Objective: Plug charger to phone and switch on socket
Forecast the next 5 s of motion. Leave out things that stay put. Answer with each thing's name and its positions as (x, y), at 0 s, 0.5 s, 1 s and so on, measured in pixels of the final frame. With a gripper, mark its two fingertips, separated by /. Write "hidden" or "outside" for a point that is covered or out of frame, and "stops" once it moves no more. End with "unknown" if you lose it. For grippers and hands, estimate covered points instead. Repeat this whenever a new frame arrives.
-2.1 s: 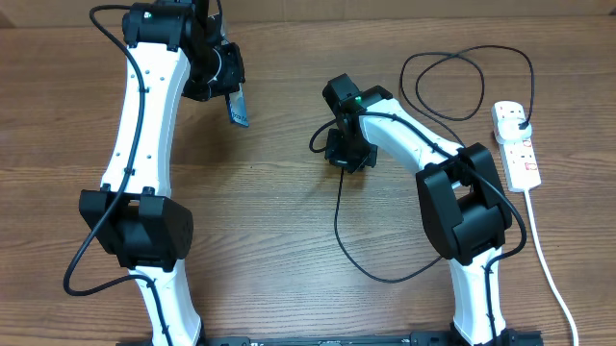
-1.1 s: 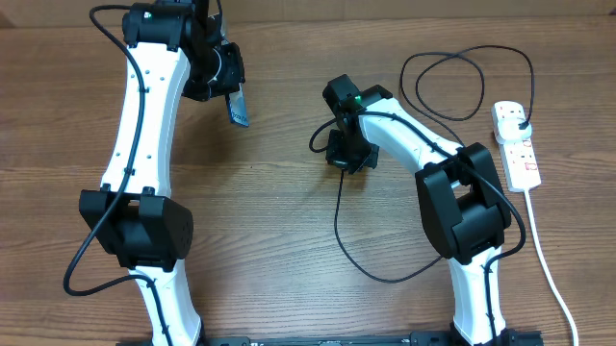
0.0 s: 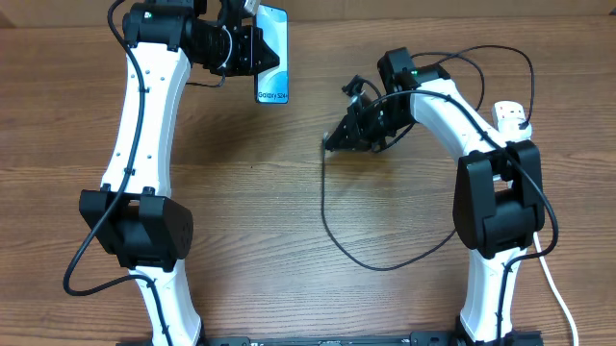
blue-screen Galaxy smartphone: (271, 55) (269, 57) (268, 58) (267, 59) (266, 60) (266, 60) (266, 60) (271, 49) (282, 25) (280, 10) (265, 21)
black charging cable plug: (324, 143) (323, 148) (322, 150) (322, 150) (322, 150) (322, 150) (322, 150) (322, 143) (321, 123) (313, 127) (304, 173)
robot's left gripper: (275, 61)/(276, 61) (276, 63)/(276, 62) (269, 65)/(270, 65) (269, 66)/(270, 65) (269, 66)/(270, 66) (269, 66)/(270, 66) (269, 66)/(270, 66) (269, 66)/(270, 66) (289, 11)/(289, 11) (289, 6)/(289, 6) (271, 21)/(271, 21)
robot's right gripper: (329, 147)/(329, 147) (329, 151)/(331, 152) (321, 137)/(351, 138) (314, 152)/(337, 150) (319, 152)/(336, 151) (323, 154)/(329, 153) (324, 154)/(327, 154) (324, 152)/(324, 152) (331, 122)/(331, 122) (322, 122)/(322, 122) (300, 180)/(300, 180)

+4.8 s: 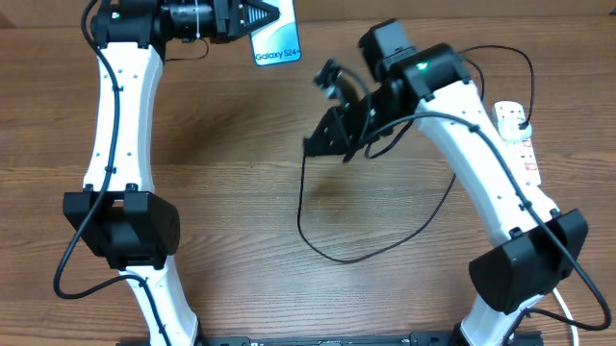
blue-screen Galaxy smartphone: (271, 13) (257, 29) (254, 33) (250, 36) (248, 40) (248, 42) (248, 42) (247, 45) (253, 43) (265, 35) (266, 37)
black charging cable plug: (305, 147) (302, 202) (305, 199) (307, 196) (308, 196) (309, 200) (311, 205) (311, 205) (301, 203) (300, 130) (295, 115)
robot's left gripper: (275, 14)/(275, 14) (261, 35)/(261, 34) (257, 42)/(257, 41) (257, 42)/(257, 42) (255, 47)/(256, 46) (255, 48)/(256, 48) (255, 48)/(255, 48) (254, 51)/(255, 51) (260, 49)/(260, 48) (271, 31)/(271, 31) (272, 32)/(272, 32)
robot's right gripper: (309, 154)/(309, 154) (308, 208)/(308, 208) (315, 206)/(343, 199) (310, 205)/(344, 197) (310, 200)/(330, 197) (308, 204)/(325, 201) (311, 205)/(317, 204) (312, 204)/(312, 204) (303, 206)/(303, 206) (302, 141)/(302, 141) (298, 128)/(298, 128)

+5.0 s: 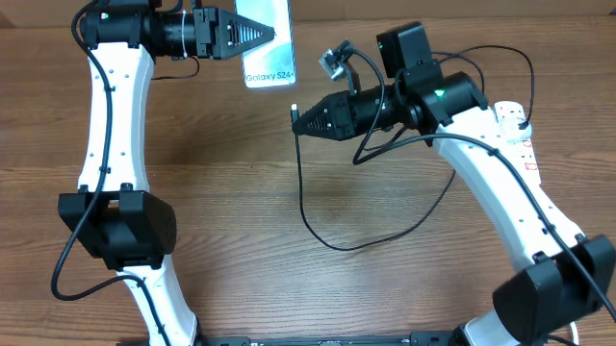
blue-screen Galaxy smartphone: (266, 37) (283, 41) stops
black charging cable plug: (295, 115) (295, 110) (295, 107) (292, 106) stops
robot's left gripper: (272, 32)/(272, 32) (288, 38)/(288, 38) (289, 38)/(289, 38) stops
robot's right gripper: (298, 128)/(298, 128) (297, 123)/(297, 123) (298, 120)/(298, 120) (295, 119)/(295, 119) stops

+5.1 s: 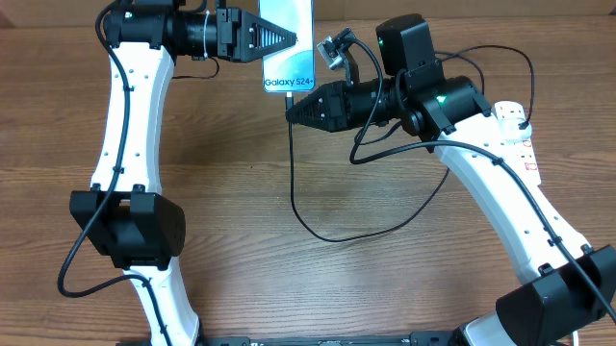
blue-screen Galaxy smartphone: (287, 40) (288, 40) (287, 40) (284, 45) (280, 68) (292, 103) (296, 131) (294, 149) (289, 151) (287, 158) (287, 164)
black charging cable plug: (290, 102) (291, 101) (290, 100) (287, 103) (281, 127) (290, 154) (295, 177) (294, 191) (290, 193) (289, 200) (288, 204)
robot's left gripper: (294, 38)/(294, 37) (294, 37)/(294, 37) (293, 37)/(293, 37) (293, 41)/(293, 40) (283, 78)/(284, 78) (301, 119)/(302, 119) (301, 135)/(302, 135) (297, 153)/(297, 153) (291, 155)/(293, 155) (285, 165)/(292, 162) (274, 169)/(292, 163)
robot's right gripper: (292, 116)/(292, 116) (294, 113)/(294, 113) (293, 108)/(293, 108) (293, 108)/(302, 107) (304, 124)/(338, 130) (317, 133)/(356, 141) (319, 134)/(359, 142) stops

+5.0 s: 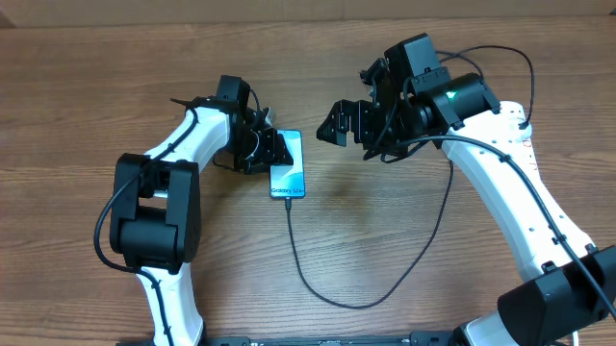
robot's left gripper: (274, 169)/(292, 163) (267, 170)/(297, 160) (236, 146)/(273, 132) (171, 89)/(223, 81) stops
robot's right gripper: (322, 136)/(363, 144) (328, 140)/(371, 147) (347, 141)/(394, 147) (422, 110)/(468, 128) (543, 111)/(582, 147) (567, 118)/(603, 157) (578, 122)/(614, 160) (600, 133)/outside (601, 130)/outside (584, 139)/outside (547, 148)/(586, 176)

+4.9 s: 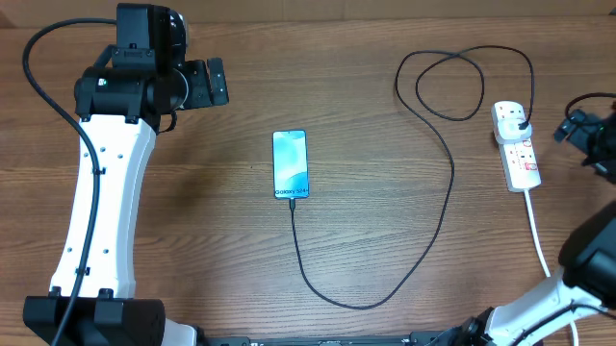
robot's right gripper: (556, 141)/(597, 170) (537, 142)/(573, 170) (543, 138)/(578, 167) (535, 137)/(569, 167) (533, 140)/(566, 170) (532, 144)/(564, 175) (531, 145)/(563, 175) (527, 144)/(559, 174) (524, 147)/(555, 178) (561, 137)/(598, 176) (503, 154)/(552, 185)

